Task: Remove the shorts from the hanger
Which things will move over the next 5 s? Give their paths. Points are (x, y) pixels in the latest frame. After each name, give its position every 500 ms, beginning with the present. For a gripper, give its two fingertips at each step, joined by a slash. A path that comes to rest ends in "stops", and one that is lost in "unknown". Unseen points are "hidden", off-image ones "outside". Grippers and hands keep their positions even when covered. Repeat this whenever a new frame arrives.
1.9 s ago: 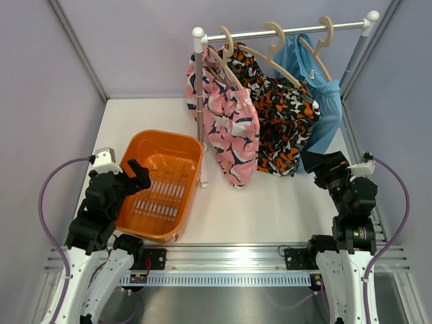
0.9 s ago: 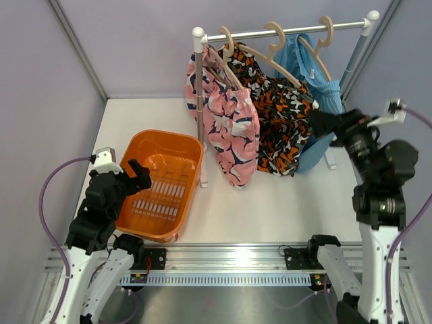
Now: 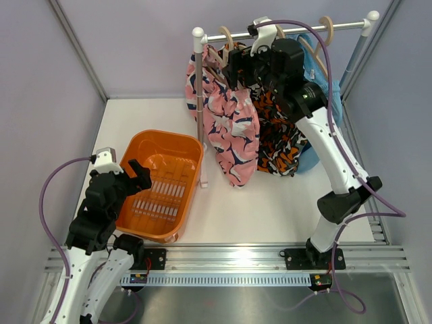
pink patterned shorts: (227, 118) (227, 118) (227, 118) (228, 115) (232, 115) (240, 119) (254, 151) (261, 178) (266, 192) (271, 199) (274, 203)
beige hanger: (227, 73) (227, 73) (228, 72) (229, 71) (238, 73) (249, 79) (269, 118) (270, 143) (273, 154) (279, 159) (284, 166)
robot's left gripper: (124, 175)/(148, 169) (124, 175)/(148, 169) (125, 175)/(149, 169) (126, 175)/(150, 169) (126, 175)/(151, 169) (129, 175)/(153, 171) (148, 166)/(169, 168) (194, 140)/(217, 147) (223, 136)/(249, 143) (235, 137)/(235, 137) (233, 123)/(233, 123)
robot's right gripper: (224, 70)/(248, 60) (222, 65)/(246, 55) (222, 65)/(238, 58) (222, 62)/(224, 62) (229, 63)/(230, 63) (244, 67)/(245, 67) (264, 107)/(265, 107) (263, 134)/(264, 133) (264, 143)/(266, 143) (270, 148)/(272, 148) (277, 157)/(278, 156)

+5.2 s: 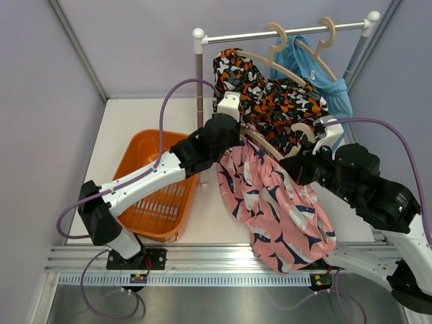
pink patterned shorts: (275, 205) (277, 206) (281, 209) (275, 216) (264, 236) (227, 216) (183, 172) (168, 173) (155, 175) (161, 189) (160, 191)
beige hanger: (287, 169) (291, 165) (297, 159) (294, 138) (302, 127) (299, 131) (292, 144) (287, 155) (282, 165) (281, 164) (271, 153)
beige hanger: (271, 69) (271, 69) (271, 69) (273, 69) (281, 67) stops
robot's left gripper: (236, 125)/(236, 125) (238, 134)/(238, 134) (245, 163)/(245, 163) (249, 213)/(249, 213) (234, 244)/(234, 244) (192, 155)/(192, 155) (115, 79)/(115, 79) (53, 73)/(53, 73) (142, 124)/(142, 124) (155, 158)/(155, 158) (145, 178)/(167, 169)
robot's right gripper: (281, 161)/(283, 160) (288, 159)/(290, 159) (296, 142)/(297, 142) (296, 117)/(298, 117) (309, 102)/(311, 102) (302, 105)/(303, 105) (289, 124)/(291, 124) (281, 136)/(282, 135) (278, 141)/(280, 141) (276, 141)/(278, 141) (264, 132)/(266, 132)

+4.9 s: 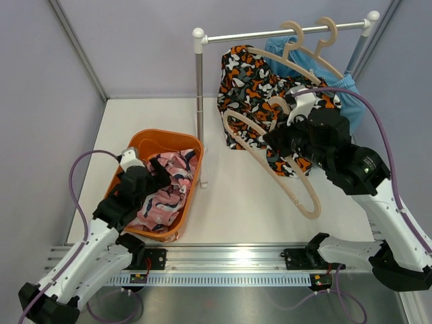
beige hanger: (273, 158) (262, 120) (252, 92) (245, 85) (239, 83) (233, 81) (235, 84) stops
robot's left gripper: (146, 180)/(166, 172) (122, 158)/(146, 149) (121, 168)/(145, 161) (122, 170)/(146, 164) (124, 171)/(149, 166) (125, 171)/(149, 166) (126, 171)/(150, 166) (125, 174)/(150, 171) (124, 173)/(151, 172) stops
robot's right gripper: (265, 136)/(267, 135) (257, 95)/(259, 94) (244, 75)/(245, 74) (240, 65)/(241, 65) (235, 57)/(237, 56) (225, 64)/(227, 63) (227, 72)/(236, 70) (247, 73)/(265, 69) (280, 62)/(303, 60) (272, 56)/(296, 52) (274, 62)/(287, 59)

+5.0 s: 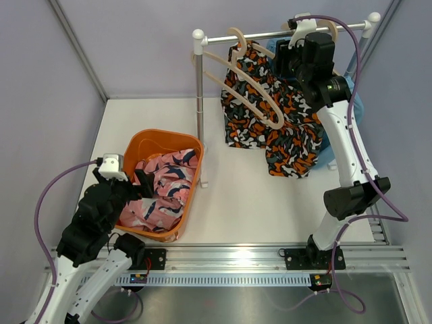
orange camouflage shorts: (273, 113) (272, 113) (270, 111) (266, 108) (265, 109) (265, 109) (263, 107) (265, 108) (275, 122) (281, 166) (271, 196)
beige hanger: (282, 70) (283, 70) (282, 71) (282, 73) (282, 73) (282, 73) (282, 73) (285, 74) (296, 89) (294, 142) (266, 175)
robot's left gripper: (127, 173)/(153, 174) (128, 173)/(154, 174) (128, 173)/(154, 174) (128, 173)/(154, 174) (128, 173)/(155, 174) (128, 173)/(155, 174) (128, 173)/(155, 174) (130, 173)/(156, 174) (133, 172)/(158, 174) (149, 160)/(172, 165) (191, 168)/(212, 179)
robot's right gripper: (274, 62)/(287, 59) (276, 61)/(285, 59) (275, 64)/(282, 62) (272, 67)/(280, 65) (276, 63)/(285, 61) (275, 60)/(284, 59) (277, 59)/(278, 59) (281, 59)/(282, 59) (292, 76)/(292, 76) (285, 140)/(286, 140) (258, 172)/(258, 172)

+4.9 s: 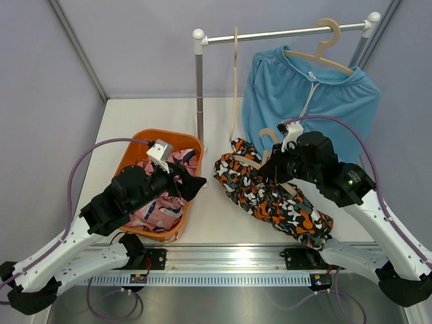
orange camouflage shorts: (271, 196) (269, 198) (269, 198) (268, 199) (268, 200) (268, 200) (273, 203) (278, 205) (283, 204) (270, 203) (212, 171)
beige hanger: (234, 84) (232, 84) (234, 84) (233, 84) (232, 84) (232, 84) (233, 84) (231, 83) (232, 82) (231, 82) (227, 80)
beige hanger: (269, 175) (257, 176) (257, 176) (260, 177) (263, 177) (267, 178) (273, 178) (282, 165) (299, 141) (305, 115) (289, 128)
robot's left gripper: (185, 167)/(205, 178) (204, 171)/(227, 177) (211, 166)/(235, 169) (218, 163)/(220, 163) (199, 145)/(199, 145) (205, 147)/(205, 147) (210, 150)/(210, 150) (218, 167)/(218, 167) (227, 198)/(228, 198) (233, 224)/(233, 224) (202, 153)/(202, 153)
robot's right gripper: (262, 170)/(262, 169) (250, 172)/(250, 172) (249, 171)/(249, 171) (254, 169)/(254, 169) (261, 171)/(261, 170) (263, 174)/(264, 173) (272, 173)/(272, 173) (284, 158)/(284, 158) (300, 124)/(301, 124) (315, 102)/(315, 102) (287, 101)/(288, 101)

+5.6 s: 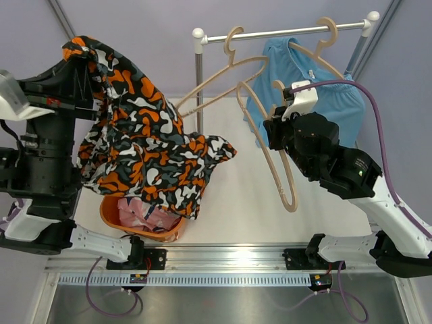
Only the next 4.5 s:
orange camouflage shorts: (144, 135) (159, 164) (162, 182) (161, 188) stops
beige hanger: (222, 77) (233, 84) (233, 84) (236, 84) (230, 82) (229, 80) (234, 83) stops
beige hanger: (270, 143) (271, 148) (277, 156) (280, 157) (281, 139) (280, 91) (270, 84) (263, 74) (260, 78) (262, 81)
robot's left gripper: (82, 50)/(83, 50) (120, 96)/(120, 96) (173, 165)/(173, 165) (171, 186)/(177, 180) (151, 150)/(168, 140) (137, 147)/(159, 142) (133, 152)/(156, 150) (135, 156)/(159, 155) (136, 162)/(160, 161) (135, 164)/(159, 164)
robot's right gripper: (267, 121)/(268, 121) (268, 126)/(269, 126) (274, 132)/(275, 132) (276, 134)/(277, 134) (279, 119)/(279, 119) (280, 71)/(280, 71) (271, 61)/(272, 61) (260, 57)/(260, 57) (254, 66)/(258, 66) (265, 74)/(277, 73)

